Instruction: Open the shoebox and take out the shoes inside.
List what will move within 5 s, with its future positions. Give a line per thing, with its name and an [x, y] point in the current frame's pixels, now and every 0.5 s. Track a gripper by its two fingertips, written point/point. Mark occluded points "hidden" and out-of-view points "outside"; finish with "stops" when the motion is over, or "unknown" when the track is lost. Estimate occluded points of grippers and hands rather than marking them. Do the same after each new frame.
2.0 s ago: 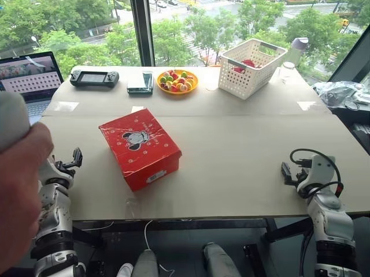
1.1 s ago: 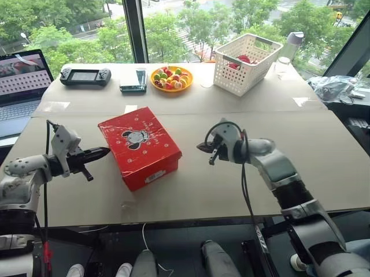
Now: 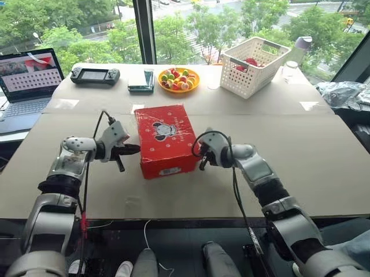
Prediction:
red shoebox: [166, 141] [179, 142] [175, 144] [179, 145] [177, 144] [174, 142] [166, 140] [150, 145] [149, 145] stops
left gripper: [141, 147]/[141, 149] [154, 147]/[154, 150] [151, 148]/[151, 151] [129, 154]/[128, 155] [124, 163]/[123, 165] [125, 178]/[124, 179] [127, 185]/[127, 186] [130, 187]/[130, 189] [125, 169]/[125, 170] [117, 144]/[117, 146] [119, 143]/[119, 145]
right gripper: [197, 151]/[197, 154] [206, 156]/[207, 158] [203, 158]/[204, 160] [217, 161]/[218, 163] [211, 156]/[211, 159] [202, 151]/[202, 153] [178, 118]/[179, 121] [136, 62]/[136, 65] [159, 110]/[161, 107] [167, 141]/[170, 133] [171, 146]/[175, 134]

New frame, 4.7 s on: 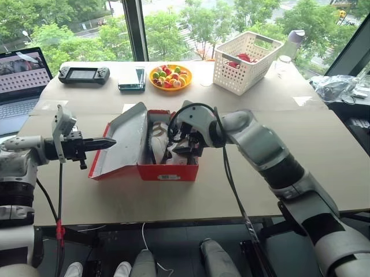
white sneaker: [180, 147] [180, 147] [181, 146] [182, 145] [184, 145] [183, 144] [179, 135] [196, 116] [228, 112] [255, 128] [256, 135]
left gripper: [116, 141]/[116, 143] [122, 145]/[121, 147] [126, 148]/[125, 151] [124, 149]/[124, 151] [124, 148]/[124, 150] [123, 148]/[123, 150] [124, 146]/[123, 148] [124, 146]/[124, 148] [125, 146]/[125, 148] stops
right gripper: [172, 150]/[175, 136] [170, 143]/[176, 133] [169, 137]/[177, 130] [176, 139]/[180, 132] [179, 140]/[182, 134] [180, 137]/[183, 133] [177, 123]/[179, 119] [195, 105]/[197, 101] [229, 103]/[231, 99] [259, 124]/[261, 120] [263, 133]/[266, 127]

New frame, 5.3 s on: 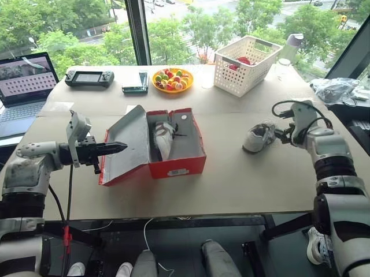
red shoebox: [153, 145] [153, 145] [153, 145] [153, 145] [153, 145] [156, 143] [157, 138] stops
white sneaker: [163, 140] [160, 140] [164, 140] [162, 140] [161, 140] [164, 140] [167, 133] [181, 101] hidden [298, 140] [291, 144]
left gripper: [128, 145]/[127, 147] [129, 145]/[129, 147] [132, 145]/[131, 147] [132, 145]/[132, 147] [133, 146]/[132, 148] [133, 146]/[132, 148] [133, 146]/[132, 148] [133, 146]/[132, 147] [135, 145]/[135, 147] stops
right gripper: [270, 132]/[276, 124] [175, 83]/[176, 85] [155, 115]/[159, 112] [151, 133]/[159, 124] [149, 148]/[160, 133] [153, 145]/[160, 136] [157, 136]/[162, 130] [175, 101]/[179, 95] [280, 98]/[285, 94] [290, 129]/[297, 126] [279, 141]/[287, 137]

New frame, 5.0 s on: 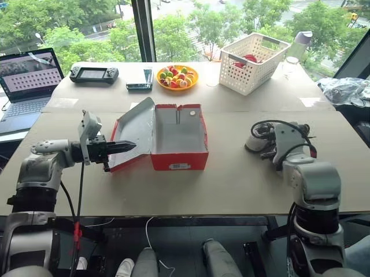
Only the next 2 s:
left gripper: [136, 144]/[136, 146] [138, 140]/[138, 143] [117, 128]/[118, 131] [85, 144]/[88, 145] [71, 165]/[73, 166]
right gripper: [279, 141]/[287, 137] [273, 137]/[290, 134] [249, 144]/[269, 133] [244, 155]/[266, 149] [242, 162]/[265, 162]

